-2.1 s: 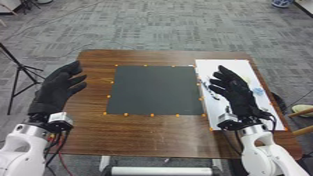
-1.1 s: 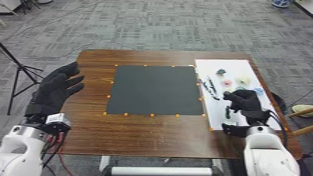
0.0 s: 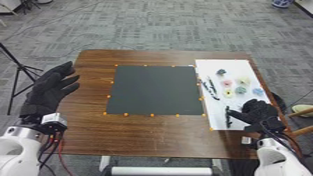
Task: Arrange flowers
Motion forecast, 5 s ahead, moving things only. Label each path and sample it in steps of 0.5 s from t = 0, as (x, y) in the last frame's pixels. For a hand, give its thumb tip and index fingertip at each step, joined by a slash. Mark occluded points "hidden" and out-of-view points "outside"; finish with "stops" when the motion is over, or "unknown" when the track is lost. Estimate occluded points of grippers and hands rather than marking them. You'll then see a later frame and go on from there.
single dark green stem: (228, 116) hidden hidden hidden (226, 111) (228, 91) hidden hidden hidden hidden hidden
left hand: (59, 75)/(71, 63) (58, 75)/(71, 63) (58, 75)/(71, 63) (57, 74)/(70, 62) (56, 73)/(69, 62) (58, 71)/(70, 60) (64, 60)/(77, 49) (73, 49)/(87, 38) (85, 47)/(100, 37) (93, 47)/(107, 37) (93, 47)/(107, 38)
right hand: (228, 111)/(244, 106) (223, 118)/(235, 109) (219, 123)/(227, 112) (221, 122)/(225, 113) (222, 117)/(225, 111) (212, 97)/(216, 91) (164, 92)/(167, 87) (131, 102)/(134, 95) (120, 103)/(124, 96) (118, 105)/(123, 99) (119, 105)/(123, 99)

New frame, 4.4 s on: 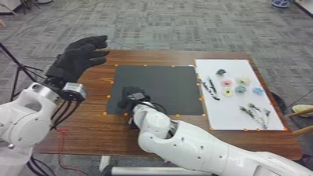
branched green sprig: (256, 115) (256, 115) (256, 115) (256, 115) (256, 115) (256, 115) (256, 115) (256, 115) (251, 110) (238, 96) (195, 89)
left hand: (92, 46)/(107, 37) (93, 47)/(107, 38) (93, 47)/(107, 38) (85, 50)/(99, 41) (66, 56)/(80, 45) (62, 64)/(76, 53) (63, 64)/(77, 53) (62, 65)/(76, 54) (60, 65)/(74, 54) (57, 63)/(72, 53) (58, 61)/(73, 50)
right hand: (118, 105)/(123, 99) (119, 105)/(123, 99) (119, 105)/(124, 99) (131, 96)/(140, 88) (170, 71)/(181, 65) (261, 97)/(279, 91) (262, 115)/(280, 109) (257, 117)/(273, 111) (248, 113)/(262, 108) (235, 101)/(242, 97) (194, 93)/(198, 90)

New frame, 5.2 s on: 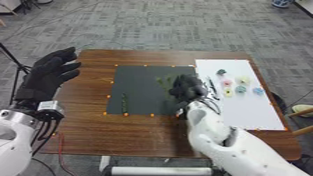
branched green sprig: (169, 88) (160, 93) (150, 99) (142, 104) (142, 104) (142, 104) (142, 104) (142, 104) (143, 104) (144, 103) (146, 103)
left hand: (60, 59)/(74, 49) (55, 63)/(69, 53) (49, 66)/(64, 56) (43, 72)/(57, 62) (35, 81)/(49, 70) (33, 80)/(48, 70) (36, 81)/(51, 71) (39, 81)/(54, 71) (41, 81)/(56, 71) stops
right hand: (170, 92)/(174, 88) (163, 90)/(167, 85) (156, 89)/(159, 83) (156, 91)/(157, 84) (170, 110)/(167, 102) (164, 127)/(156, 122) (154, 132)/(144, 128) (147, 127)/(136, 121) (141, 121)/(133, 115) (140, 115)/(135, 110) (141, 111)/(138, 108)

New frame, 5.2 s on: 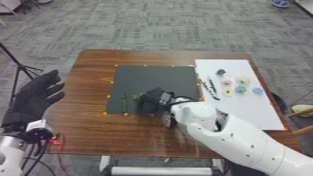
branched green sprig: (146, 103) (148, 102) (152, 102) stops
right hand: (142, 110)/(138, 107) (143, 109)/(140, 105) (147, 108)/(144, 104) (148, 113)/(136, 104) (147, 107)/(136, 100) (151, 118)/(139, 113) (152, 124)/(139, 118) (153, 122)/(142, 116) (154, 116)/(147, 112) (156, 107)/(151, 97) (168, 96)/(167, 79)

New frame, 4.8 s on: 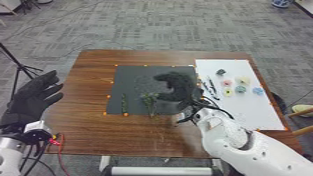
forked dark green stem: (210, 88) (210, 88) (210, 88) (210, 88) (210, 88) (205, 93) (201, 97) (202, 97) (202, 97) hidden hidden
right hand: (158, 97)/(154, 78) (182, 94)/(186, 79) (206, 90)/(219, 80) (207, 96)/(215, 86) (205, 97)/(208, 88) (191, 101)/(194, 93) (179, 108)/(181, 100) (188, 93)/(200, 84) (192, 91)/(206, 82) (190, 92)/(201, 85) (187, 94)/(194, 87)

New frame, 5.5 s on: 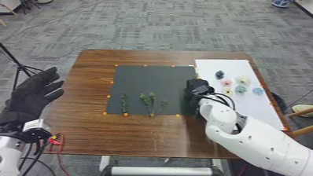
right hand: (185, 96)/(187, 89) (179, 96)/(182, 89) (173, 96)/(177, 89) (168, 96)/(173, 90) (168, 99)/(172, 92) (167, 102)/(171, 94) (169, 100)/(174, 92) (184, 87)/(196, 75) (220, 85)/(230, 67) (224, 95)/(231, 84) (223, 97)/(226, 87)

